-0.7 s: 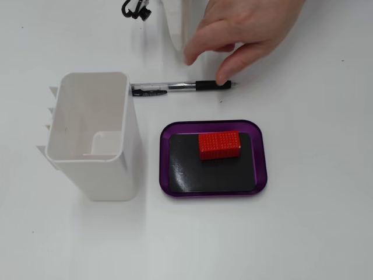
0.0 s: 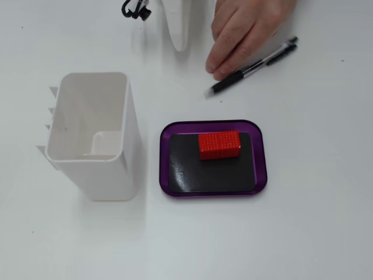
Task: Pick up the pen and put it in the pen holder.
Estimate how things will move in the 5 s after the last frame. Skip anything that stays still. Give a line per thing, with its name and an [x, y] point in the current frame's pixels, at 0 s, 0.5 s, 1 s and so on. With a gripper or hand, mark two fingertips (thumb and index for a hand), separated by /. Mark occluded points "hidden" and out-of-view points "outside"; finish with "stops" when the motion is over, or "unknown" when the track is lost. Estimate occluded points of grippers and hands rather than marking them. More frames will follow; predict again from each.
black and clear pen: [251, 67] [249, 77] [221, 82] [176, 84] [176, 84] [176, 84] [176, 84] [176, 84] [176, 83] [175, 79] [171, 36]
white robot gripper: [180, 50]/[182, 48] [180, 50]/[182, 48] [180, 50]/[182, 48] [180, 50]/[182, 48] [179, 50]/[182, 48] [175, 42]/[178, 41] [165, 31]/[168, 31] [165, 82]/[167, 70] [168, 98]/[169, 72] [171, 87]/[170, 72] [165, 43]/[165, 33]
human hand: [218, 78]/[210, 70] [291, 88]/[254, 85] outside outside outside outside outside outside outside outside outside

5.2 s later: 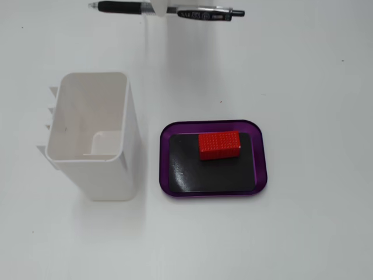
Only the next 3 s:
black and clear pen: [167, 10] [132, 29] [101, 74] [104, 94] [122, 127] [124, 135] [95, 144]
white robot gripper: [160, 16]/[161, 8] [118, 34]/[128, 24] [83, 76]/[102, 67] [84, 94]/[108, 86] [103, 126]/[124, 120] [106, 134]/[126, 127] [90, 138]/[126, 128]

